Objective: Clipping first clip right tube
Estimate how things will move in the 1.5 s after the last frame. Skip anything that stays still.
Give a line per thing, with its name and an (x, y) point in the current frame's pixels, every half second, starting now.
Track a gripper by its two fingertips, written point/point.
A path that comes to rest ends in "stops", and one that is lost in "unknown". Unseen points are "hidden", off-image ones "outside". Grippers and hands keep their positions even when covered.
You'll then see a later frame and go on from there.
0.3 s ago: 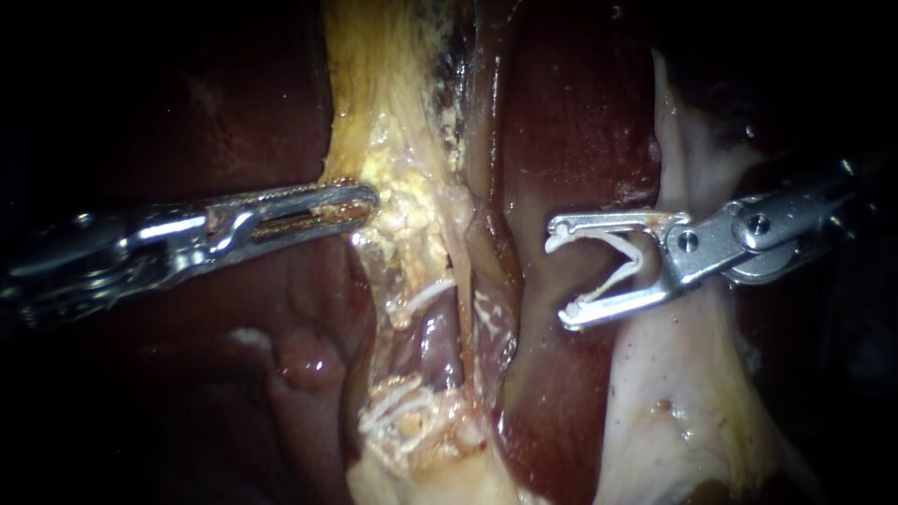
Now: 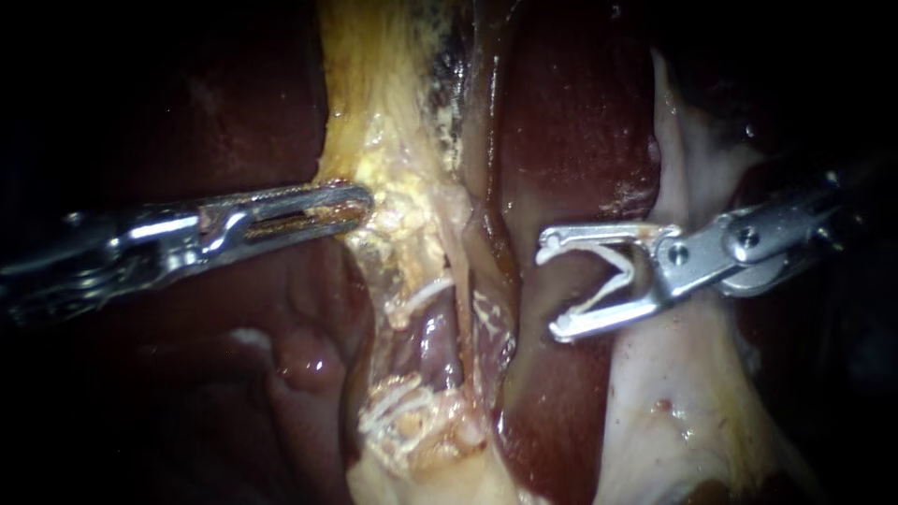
white surgical clip: (591, 278) (505, 349) (483, 364) (466, 376)
yellowish gallbladder tissue: (397, 151) (373, 154) stops
left gripper: (369, 195)/(368, 212) (316, 192)/(312, 213) stops
right gripper: (542, 236)/(554, 334) (462, 311)/(471, 394) (438, 332)/(452, 410) (420, 349)/(436, 422)

